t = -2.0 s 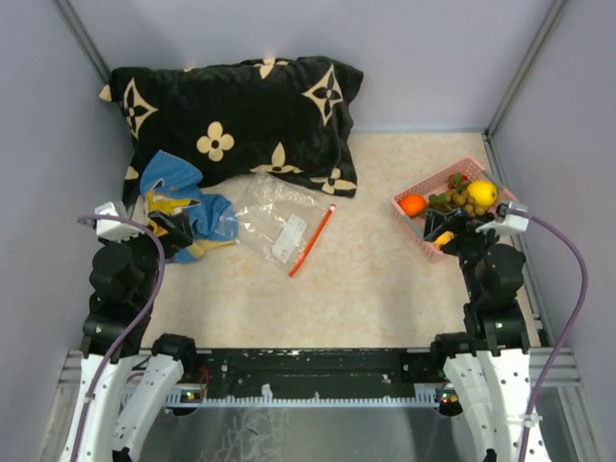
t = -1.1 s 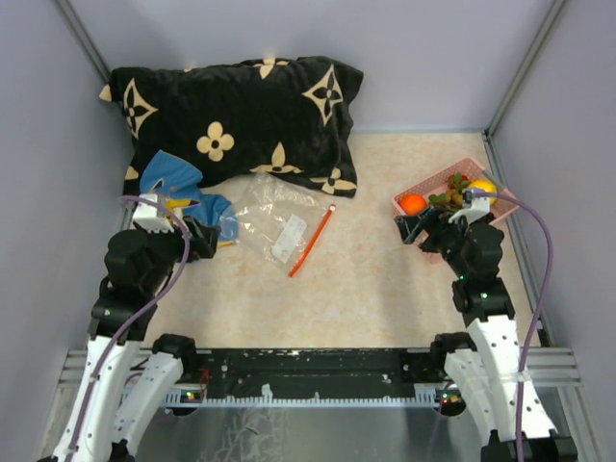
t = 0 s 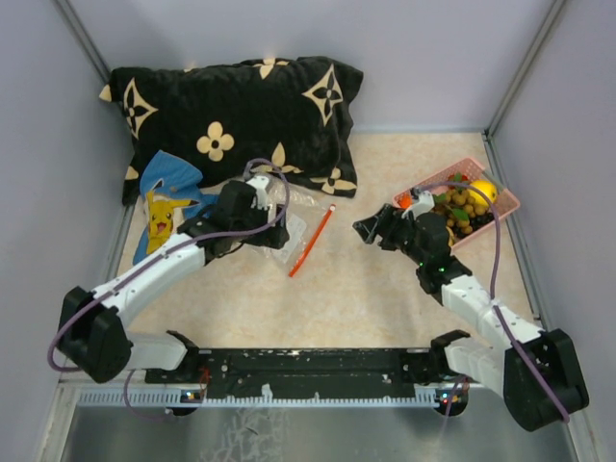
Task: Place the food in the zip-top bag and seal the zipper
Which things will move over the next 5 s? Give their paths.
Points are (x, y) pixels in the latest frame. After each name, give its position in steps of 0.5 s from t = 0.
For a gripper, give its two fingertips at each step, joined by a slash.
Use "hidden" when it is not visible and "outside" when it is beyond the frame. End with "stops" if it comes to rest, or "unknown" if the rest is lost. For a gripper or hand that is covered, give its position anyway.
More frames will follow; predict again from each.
clear zip-top bag with orange zipper: (276, 222) (276, 222) (276, 221) (271, 215) (266, 210) (262, 206) (259, 204) (258, 204) (258, 208) (260, 211) (266, 208)
robot's left gripper: (260, 231)/(288, 238) (288, 227)/(315, 244) (288, 226)/(310, 245) (282, 217)/(301, 233) (271, 204)/(288, 216) (266, 202)/(272, 206) (272, 201)/(272, 201) (270, 200)/(270, 200) (267, 206)/(267, 206) (271, 210)/(271, 210) (266, 204)/(266, 204)
robot's right gripper: (355, 223)/(374, 227) (377, 222)/(401, 227) (393, 228)/(420, 236) (393, 229)/(421, 237) (393, 228)/(420, 237) (390, 229)/(417, 236) (370, 227)/(394, 230) (327, 218)/(351, 218) (310, 211)/(333, 211) (289, 193)/(310, 193) (299, 211)/(304, 211)

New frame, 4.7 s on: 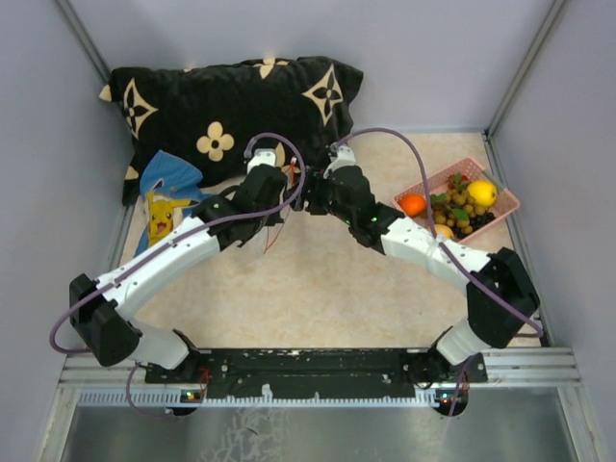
clear zip-top bag with orange zipper: (261, 212) (269, 206) (273, 204) (269, 209) (263, 209) (259, 211) (264, 222) (273, 224) (276, 219) (266, 221) (260, 226)
robot's left gripper: (272, 209)/(272, 209) (260, 201)/(260, 201) (242, 200)/(242, 200) (260, 205)/(260, 205) (248, 200)/(248, 200) (227, 198)/(227, 198) (245, 212)/(245, 212) (255, 213)/(255, 213) (258, 206)/(258, 206) (244, 194)/(244, 194) (243, 216)/(243, 216)
robot's right gripper: (285, 194)/(303, 195) (306, 213)/(306, 213) (309, 199)/(310, 198) (288, 207)/(304, 205) (284, 201)/(293, 200) (284, 213)/(292, 212) (291, 231)/(300, 229) (287, 215)/(308, 209) (306, 205)/(329, 200) (270, 215)/(291, 212) (274, 219)/(294, 218)

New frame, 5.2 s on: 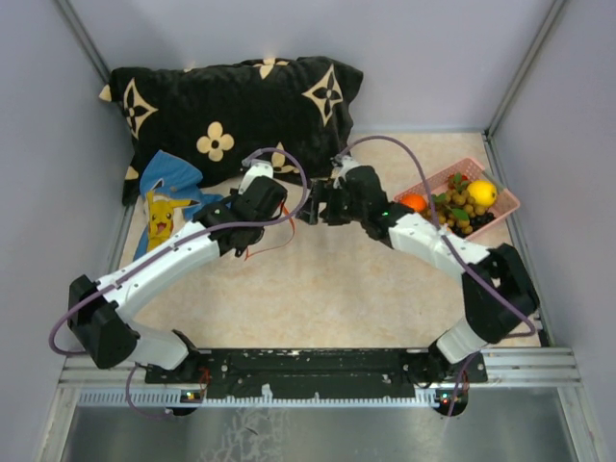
orange tangerine: (412, 205) hidden hidden hidden (381, 210) (381, 211) (381, 214) (380, 216) (374, 217) stops
yellow-orange peach: hidden (439, 237) (439, 238) (409, 245) (393, 247) (392, 246) (392, 246) (390, 246) stops
pink plastic basket: (454, 207) (454, 207) (454, 207) (436, 220) (425, 226) (423, 226) (423, 226) (422, 226) (419, 225) stops
yellow lemon: (482, 193) (482, 193) (482, 193) (466, 210) hidden hidden hidden hidden hidden hidden hidden
brown longan bunch with leaves: (455, 204) (455, 204) (455, 204) (435, 219) (421, 227) (419, 227) (419, 227) (418, 225) stops
dark grape bunch: (476, 222) (476, 222) (476, 222) (449, 238) (435, 245) (433, 245) (433, 245) (432, 245) stops
small red fruit with leaves: (458, 180) (458, 180) (458, 180) (449, 195) hidden hidden hidden hidden hidden hidden hidden
robot's right gripper: (297, 214)/(319, 214) (377, 202)/(406, 203) (394, 220)/(423, 220) (359, 239)/(385, 237) (355, 213)/(382, 201) (384, 215)/(400, 192) (381, 224)/(388, 202) (378, 225)/(384, 203) (377, 220)/(381, 206) (372, 222)/(380, 202) (366, 223)/(373, 203)

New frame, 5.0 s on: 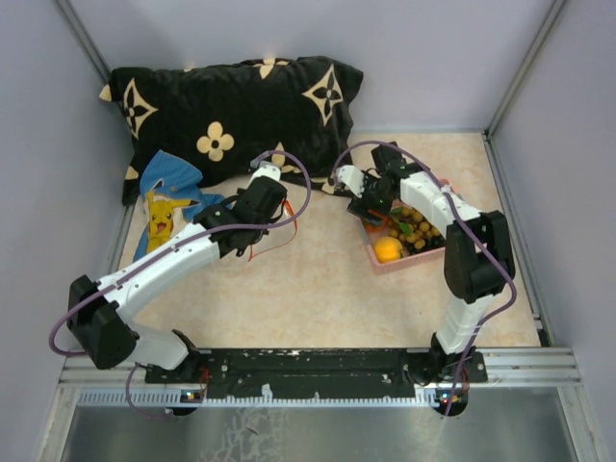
orange tangerine: (374, 220) (376, 225) (373, 223) (369, 220) (370, 209) (342, 206) (309, 211) (289, 224) (275, 237) (260, 241) (254, 241)
robot's left gripper: (253, 216)/(253, 216) (253, 216)/(253, 216) (251, 218)/(251, 218) (249, 220)/(249, 220) (251, 222)/(251, 222) (258, 222)/(258, 222) (260, 220)/(260, 220) stops
robot's right gripper: (367, 223)/(373, 202) (369, 229)/(376, 209) (367, 227)/(376, 210) (366, 223)/(374, 210) (368, 209)/(379, 195) (346, 197)/(363, 187) (301, 214)/(318, 211) (284, 223)/(299, 224) (276, 228)/(295, 230) (278, 228)/(301, 227) (327, 222)/(354, 218)

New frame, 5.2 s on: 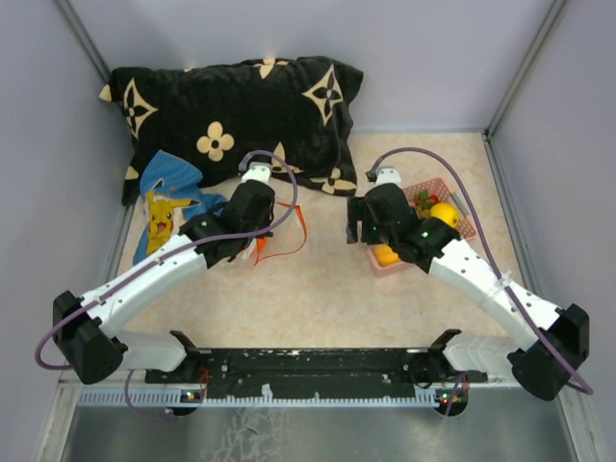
yellow-orange peach: (387, 252) (387, 252) (388, 254) (383, 253) (382, 252) (384, 250) (365, 233) (314, 223) (294, 219) (287, 226) (283, 230)
robot's right gripper: (349, 228)/(377, 225) (380, 254)/(407, 256) (379, 249)/(405, 253) (371, 248)/(401, 251) (371, 249)/(398, 252) (372, 245)/(400, 247) (350, 227)/(377, 225) (301, 225)/(325, 217) (279, 223)/(301, 215) (277, 232)/(303, 221) (295, 226)/(322, 217)

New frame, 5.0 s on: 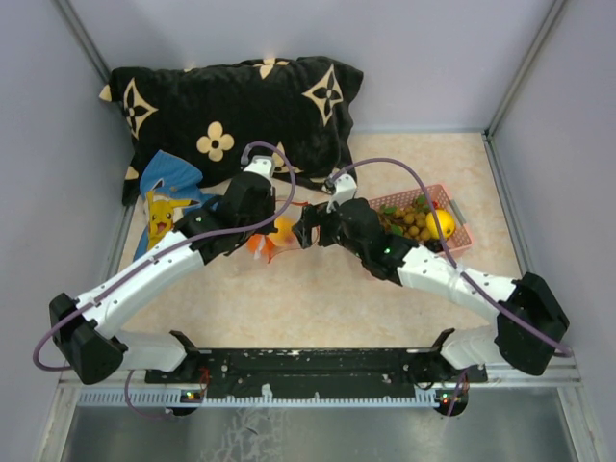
clear zip-top bag with orange zipper: (271, 234) (280, 228) (288, 221) (278, 224) (272, 225) (273, 229) (280, 228) (274, 217) (273, 226) stops
orange tangerine: (260, 243) (282, 240) (305, 238) (278, 244) (261, 249) (256, 251) (272, 253) (261, 235) (265, 246) stops
yellow-orange peach: (282, 231) (289, 224) (296, 218) (283, 222) (274, 224) (275, 229) (289, 227) (281, 214) (287, 227) stops
robot's left gripper: (274, 216)/(274, 216) (274, 216)/(274, 216) (263, 209)/(263, 209) (263, 215)/(263, 215) (262, 212)/(262, 212) (263, 211)/(263, 211) (262, 206)/(262, 206) (260, 193)/(260, 193) (260, 203)/(260, 203) stops
robot's right gripper: (293, 227)/(320, 218) (306, 228)/(318, 225) (300, 194)/(300, 193) (308, 215)/(308, 214) (301, 204)/(301, 204) (307, 218)/(322, 213) (358, 197)/(385, 192) (409, 213)/(440, 211) (403, 214)/(434, 209) (415, 216)/(446, 213) (419, 222)/(450, 222)

